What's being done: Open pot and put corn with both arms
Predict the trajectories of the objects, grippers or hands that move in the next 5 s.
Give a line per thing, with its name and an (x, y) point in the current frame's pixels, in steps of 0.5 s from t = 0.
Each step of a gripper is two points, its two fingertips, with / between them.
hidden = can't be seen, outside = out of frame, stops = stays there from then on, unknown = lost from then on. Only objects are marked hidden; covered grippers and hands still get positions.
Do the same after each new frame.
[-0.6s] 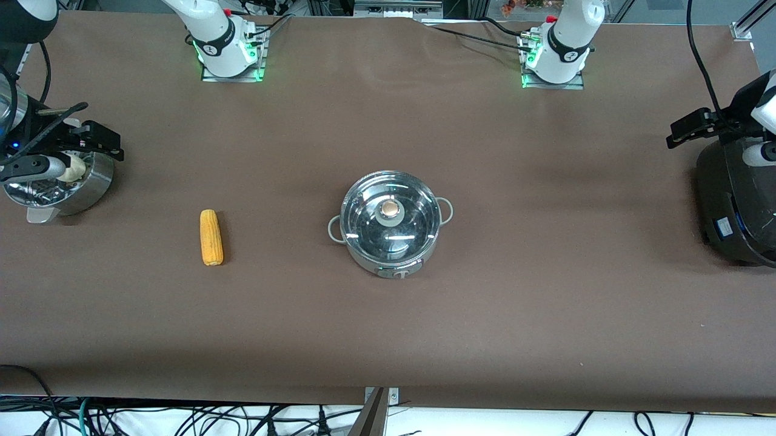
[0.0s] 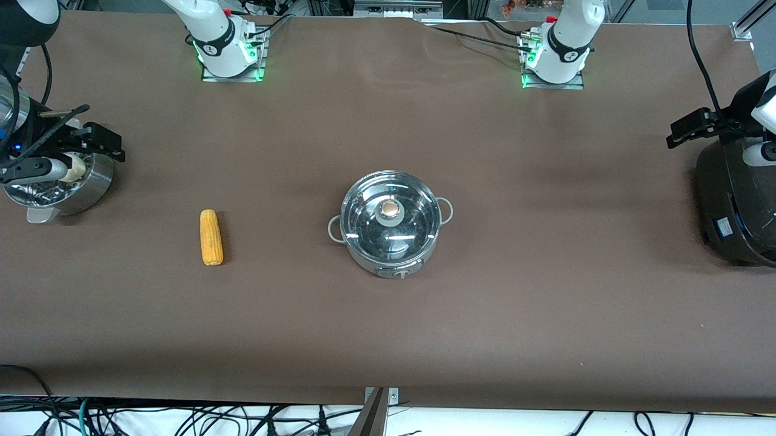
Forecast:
yellow corn cob: (211, 237) (211, 237) (211, 237) (211, 237) (211, 237) (211, 237) (211, 237) (211, 237) (211, 237) (210, 236) (198, 224)
robot's left gripper: (670, 143)/(719, 140) (671, 143)/(720, 140) (671, 143)/(720, 140) (671, 143)/(720, 140) (668, 143)/(717, 140) (647, 152)/(695, 152) (546, 167)/(588, 163) (439, 172)/(479, 164) (388, 195)/(424, 184) (371, 207)/(405, 195) (371, 211)/(398, 200)
robot's right gripper: (73, 164)/(121, 158) (73, 164)/(121, 158) (73, 164)/(121, 158) (73, 165)/(121, 159) (88, 196)/(134, 190) (130, 243)/(170, 237) (168, 256)/(204, 250) (190, 253)/(223, 247) (195, 253)/(227, 246) (205, 253)/(221, 249) (198, 243)/(209, 240)

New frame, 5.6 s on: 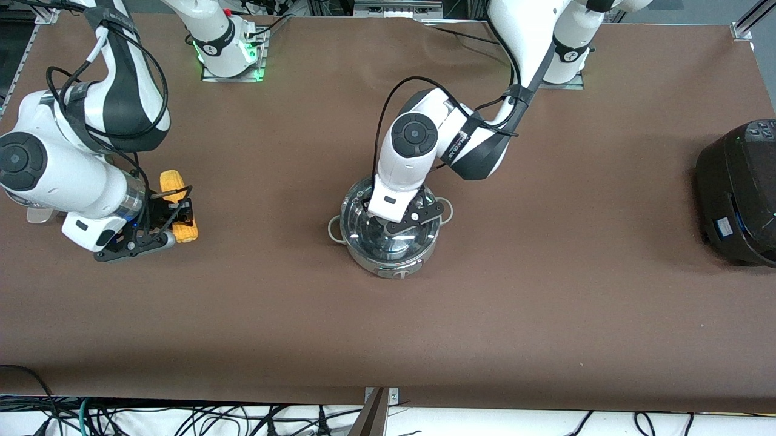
yellow corn cob: (178, 206) (189, 206) (218, 203) (276, 197) (355, 200) (388, 215) (393, 225) stops
glass lid with knob: (389, 217) (389, 217) (405, 216) (467, 215) (560, 220) (597, 228) (582, 229) stops
robot's left gripper: (377, 213)/(398, 205) (378, 213)/(396, 206) (390, 206)/(408, 199) (454, 215)/(475, 209) (565, 205)/(585, 205) (597, 221)/(615, 224) (576, 221)/(593, 224) (574, 220)/(591, 223) (593, 198)/(629, 203) (634, 150)/(680, 154) (660, 136)/(710, 139)
robot's right gripper: (176, 226)/(189, 222) (186, 226)/(200, 223) (217, 221)/(230, 219) (264, 216)/(278, 215) (353, 215)/(366, 216) (382, 230)/(394, 230) (378, 236)/(400, 236) (340, 230)/(378, 225) (199, 216)/(245, 210) (106, 187)/(153, 189) (52, 157)/(100, 158)

